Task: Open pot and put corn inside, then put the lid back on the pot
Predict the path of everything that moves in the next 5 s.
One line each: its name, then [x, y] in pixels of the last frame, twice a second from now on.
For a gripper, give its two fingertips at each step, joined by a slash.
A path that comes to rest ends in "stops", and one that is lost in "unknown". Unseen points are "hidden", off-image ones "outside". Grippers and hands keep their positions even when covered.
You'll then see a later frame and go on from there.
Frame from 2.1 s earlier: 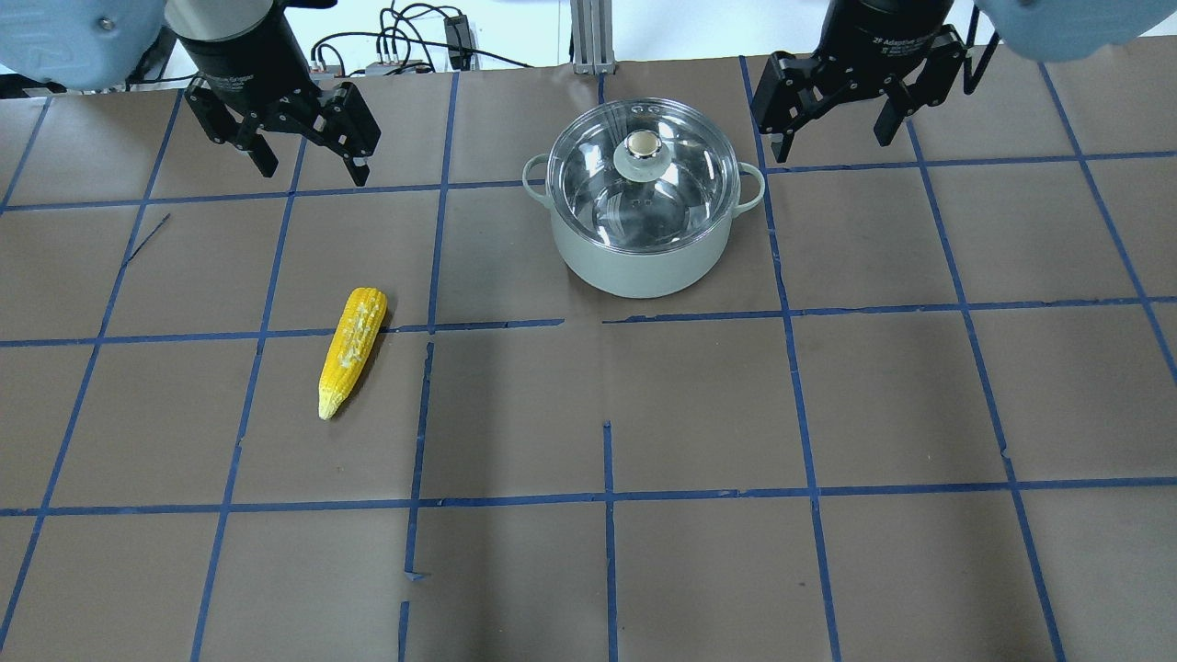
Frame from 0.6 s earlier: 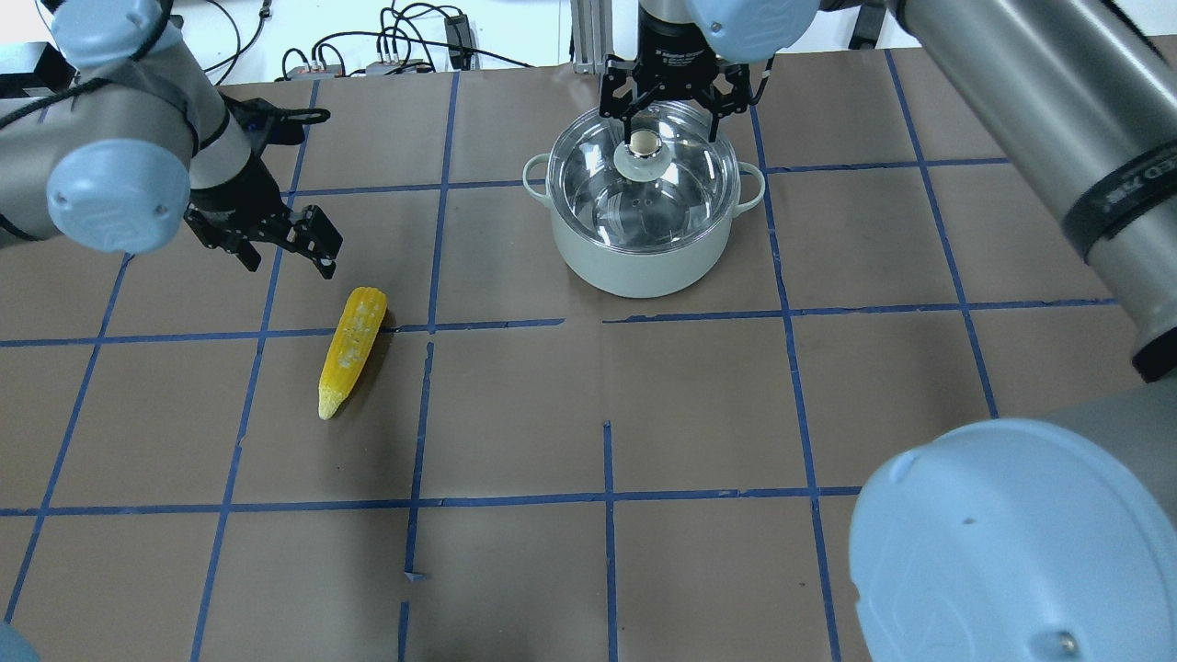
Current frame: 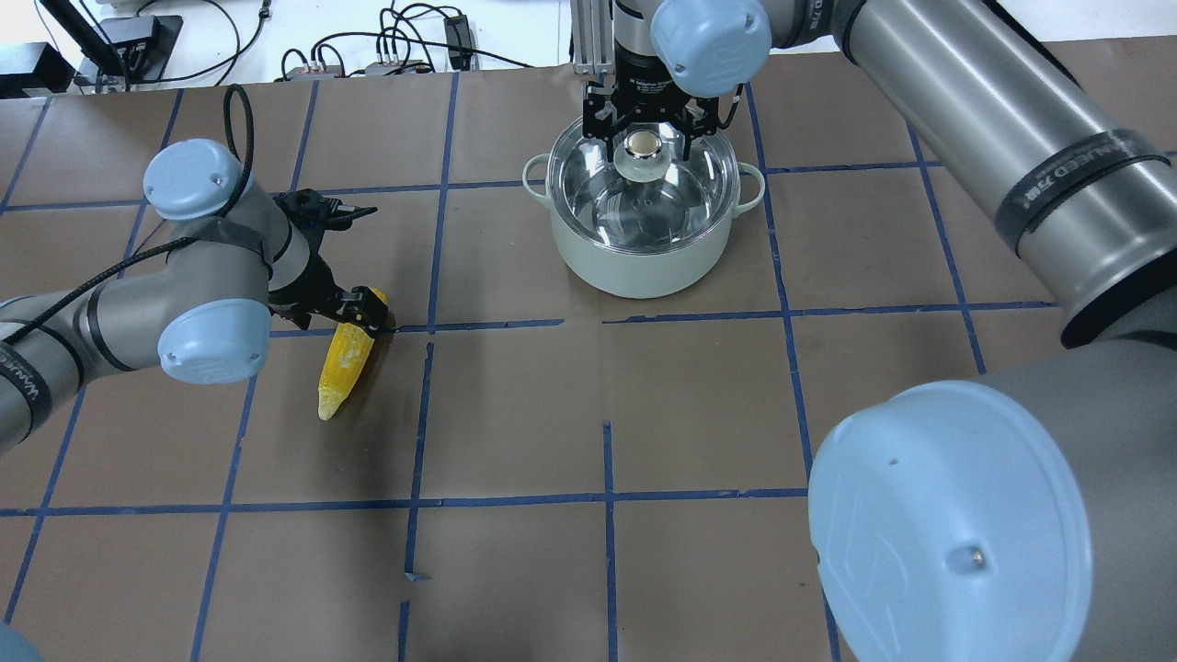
yellow corn cob: [351, 351] [351, 351] [351, 350] [359, 340] [417, 278] [474, 216] [529, 171] [578, 172] [627, 173] [625, 182] [623, 191]
glass pot lid: [644, 173] [647, 171] [660, 149] [683, 128] [755, 139] [826, 150] [879, 163] [883, 178] [888, 193] [886, 174] [885, 154]
robot's left gripper: [308, 321]/[371, 328] [325, 331]/[385, 338] [336, 322]/[394, 329] [348, 319]/[375, 322] [326, 262]/[343, 264] [404, 158]/[422, 158] [534, 136]/[550, 134] [598, 133]/[612, 130] [611, 146]/[631, 141] [582, 146]/[645, 132] [530, 120]/[598, 116]
robot's right gripper: [613, 156]/[681, 156] [624, 159]/[666, 159] [627, 132]/[666, 133] [662, 104]/[703, 104] [747, 97]/[790, 94] [830, 125]/[871, 121] [867, 144]/[908, 140] [871, 172]/[911, 168] [873, 179]/[914, 175] [874, 172]/[915, 167] [867, 139]/[910, 133]

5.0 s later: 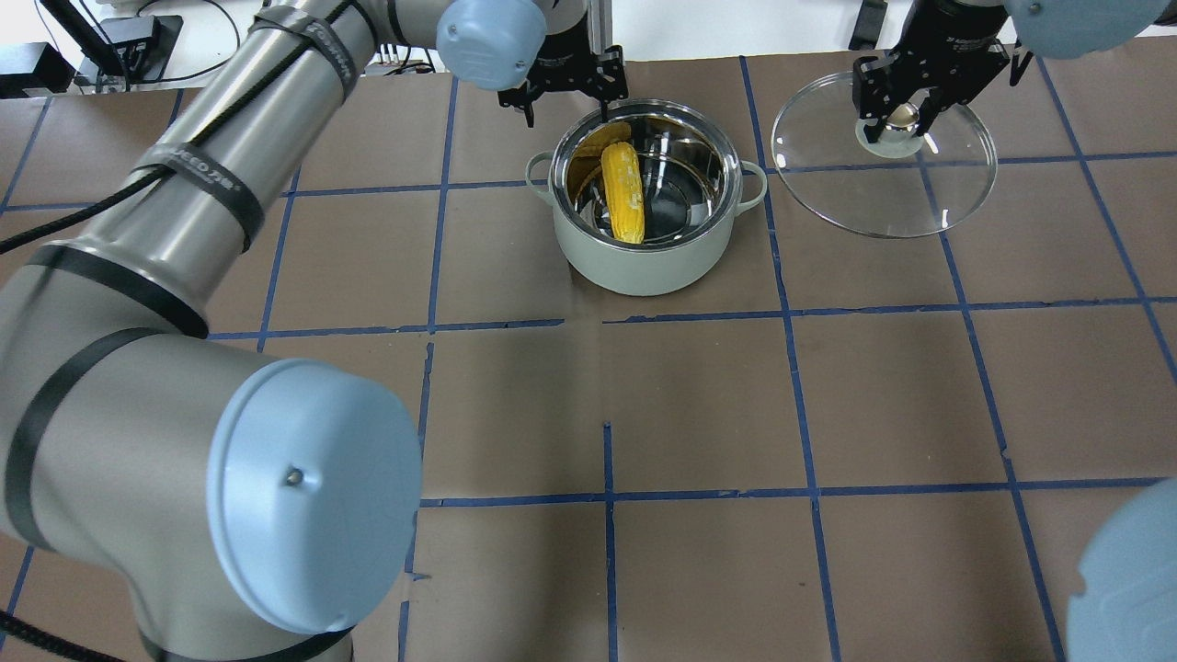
glass pot lid: [885, 154] [799, 154] [712, 154] [668, 160] [647, 167] stops
robot's left gripper: [530, 120]/[598, 116] [396, 133]/[471, 132] [311, 162]/[395, 160] [304, 168]/[389, 165] stops
robot's right gripper: [867, 139]/[910, 133] [796, 129]/[839, 125] [705, 133]/[746, 133] [633, 137]/[672, 137] [627, 145]/[665, 145] [629, 156]/[667, 156] [627, 155]/[665, 155] [627, 154]/[667, 154] [617, 137]/[689, 137] [699, 140]/[779, 131] [772, 189]/[861, 177]

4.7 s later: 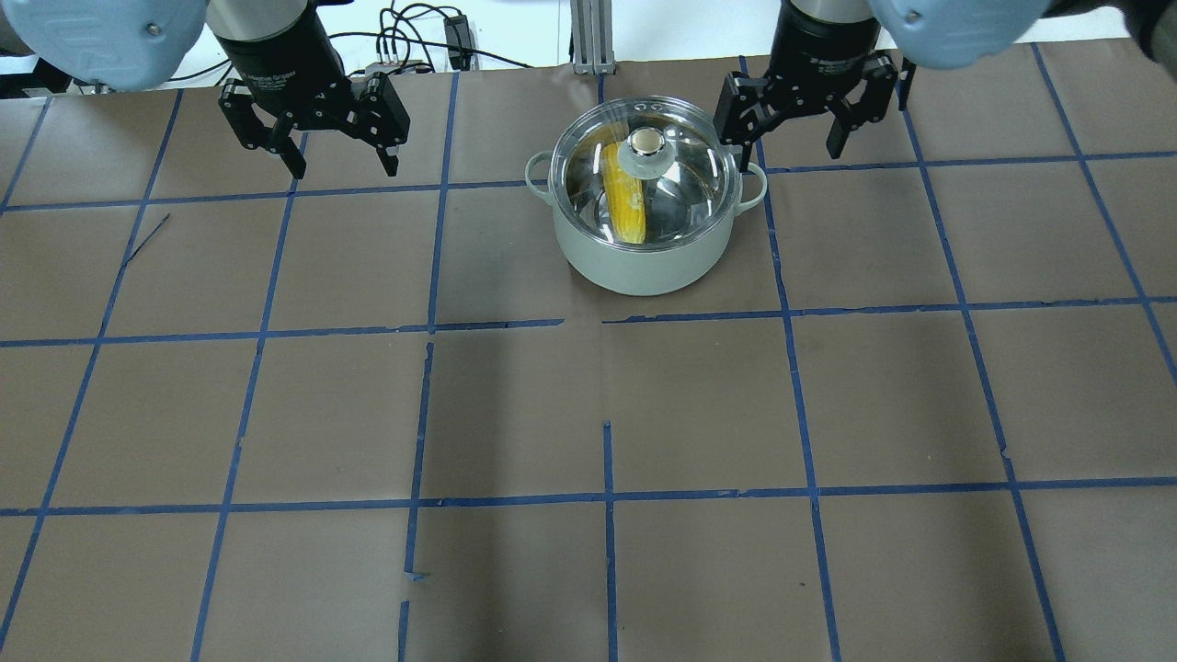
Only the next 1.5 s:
robot's right gripper: [742, 167]/[827, 156] [777, 193]/[867, 180] [783, 189]/[876, 177] [783, 177]/[876, 166]

